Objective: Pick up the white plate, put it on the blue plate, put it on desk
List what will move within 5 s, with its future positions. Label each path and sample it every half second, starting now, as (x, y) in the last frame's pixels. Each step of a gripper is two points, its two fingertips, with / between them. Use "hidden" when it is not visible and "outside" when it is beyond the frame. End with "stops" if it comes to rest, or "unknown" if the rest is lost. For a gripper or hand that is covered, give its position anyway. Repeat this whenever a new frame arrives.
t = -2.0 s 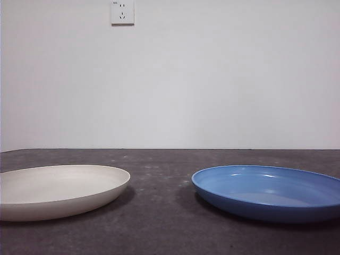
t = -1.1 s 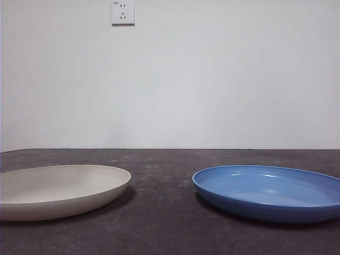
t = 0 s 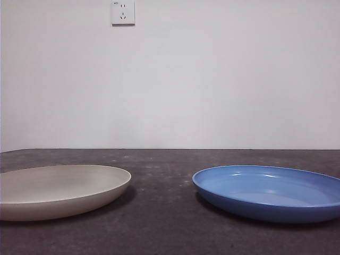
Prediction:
white plate: (49, 192) (49, 192) (49, 192) (49, 192) (49, 192) (49, 192) (49, 192) (49, 192) (49, 192) (55, 187) (67, 176)
left gripper: outside outside outside (38, 43)/(0, 61) (40, 107)/(0, 126) (37, 144)/(0, 165) (37, 162)/(0, 184) (29, 169)/(0, 187) (11, 180)/(0, 188) (0, 185)/(0, 189) (6, 171)/(3, 176)

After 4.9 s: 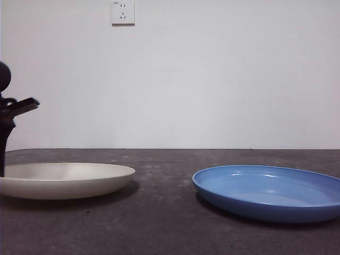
white plate: (63, 181) (95, 142) (168, 115) (243, 134) (280, 154) (280, 160) (273, 170) (270, 184) stops
left gripper: (2, 177)/(0, 182) (37, 128)/(26, 130) (105, 102)/(96, 105) (167, 124)/(161, 131) (203, 145)/(200, 153) (204, 149)/(201, 158) (199, 156)/(193, 161) (213, 156)/(190, 164) (229, 145)/(182, 167) (215, 107)/(166, 126) (203, 24)/(161, 42)

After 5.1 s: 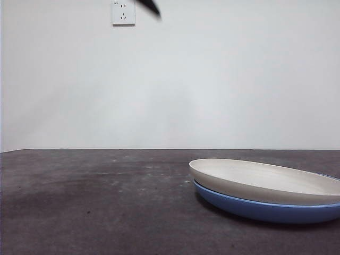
right gripper: outside outside outside outside outside (302, 31)/(339, 46) (290, 88)/(339, 106) (293, 140)/(339, 160) (298, 170)/(339, 191) (304, 176)/(339, 195) (318, 188)/(337, 200)

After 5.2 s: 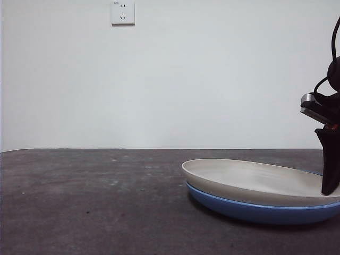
white plate: (265, 185) (258, 172) (230, 127) (183, 120) (176, 152) (173, 180) stops
blue plate: (268, 194) (263, 181) (234, 135) (187, 130) (180, 162) (176, 190) stops
right gripper: (326, 194)/(336, 202) (318, 171)/(328, 178) (288, 125)/(298, 130) (243, 121)/(253, 126) (236, 155)/(246, 158) (232, 184)/(244, 188) (226, 172)/(256, 187) (233, 133)/(285, 158) outside outside outside

